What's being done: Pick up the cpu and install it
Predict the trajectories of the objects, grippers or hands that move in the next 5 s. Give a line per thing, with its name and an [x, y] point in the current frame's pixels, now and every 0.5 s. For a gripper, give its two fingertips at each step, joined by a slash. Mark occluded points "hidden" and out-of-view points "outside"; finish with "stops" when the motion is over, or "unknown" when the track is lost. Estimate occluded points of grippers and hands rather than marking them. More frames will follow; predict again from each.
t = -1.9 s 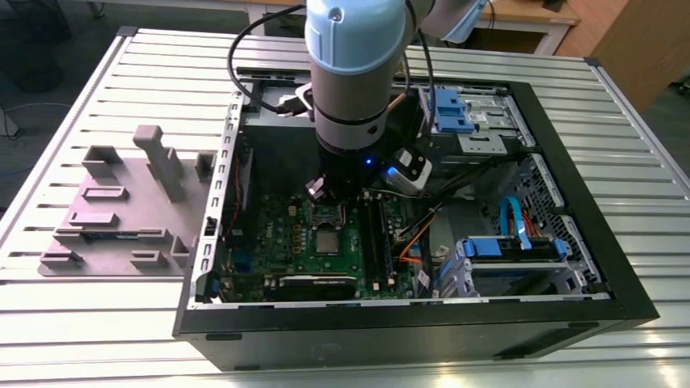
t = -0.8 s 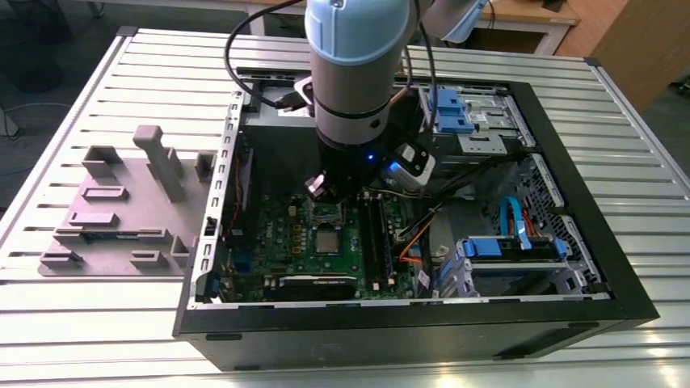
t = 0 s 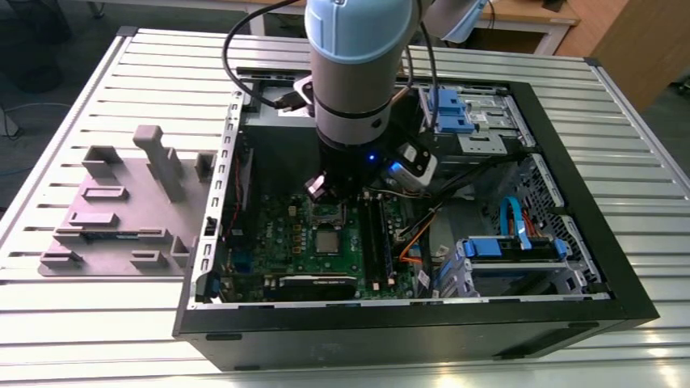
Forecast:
metal CPU socket cover plate: [327, 206] [327, 206] [327, 206] [327, 207] [327, 209] [327, 210] [327, 212] [327, 214] [327, 217] [327, 221] [327, 225]
gripper: [353, 206]/[353, 206] [353, 207]/[353, 207] [353, 209]/[353, 209] [353, 211]/[353, 211] [353, 214]/[353, 214] [354, 216]/[353, 216] [354, 218]/[354, 218] [355, 221]/[354, 221] [356, 224]/[356, 224] [359, 228]/[359, 229] [362, 230]/[362, 230]

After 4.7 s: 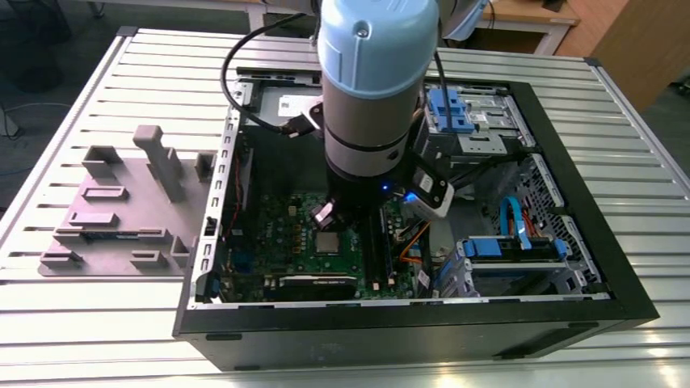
metal CPU socket cover plate: [327, 222] [327, 227] [327, 233] [327, 238] stops
gripper: [361, 229]/[360, 230] [363, 230]/[362, 230] [363, 228]/[363, 228] [363, 226]/[363, 226] [363, 222]/[363, 222] [363, 216]/[362, 217] [362, 214]/[362, 214] [363, 211]/[362, 211] [363, 211]/[362, 211] [363, 214]/[362, 214] [361, 219]/[360, 219]

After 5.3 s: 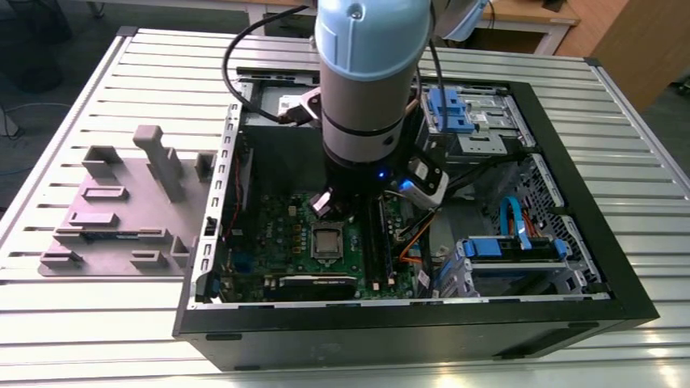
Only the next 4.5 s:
gripper: [359, 221]/[359, 222] [358, 220]/[358, 221] [359, 219]/[358, 219] [358, 219]/[357, 219] [352, 220]/[352, 220] [352, 220]/[352, 220] [346, 220]/[346, 220] [336, 222]/[335, 222] [333, 229]/[333, 229] [333, 229]/[333, 229]

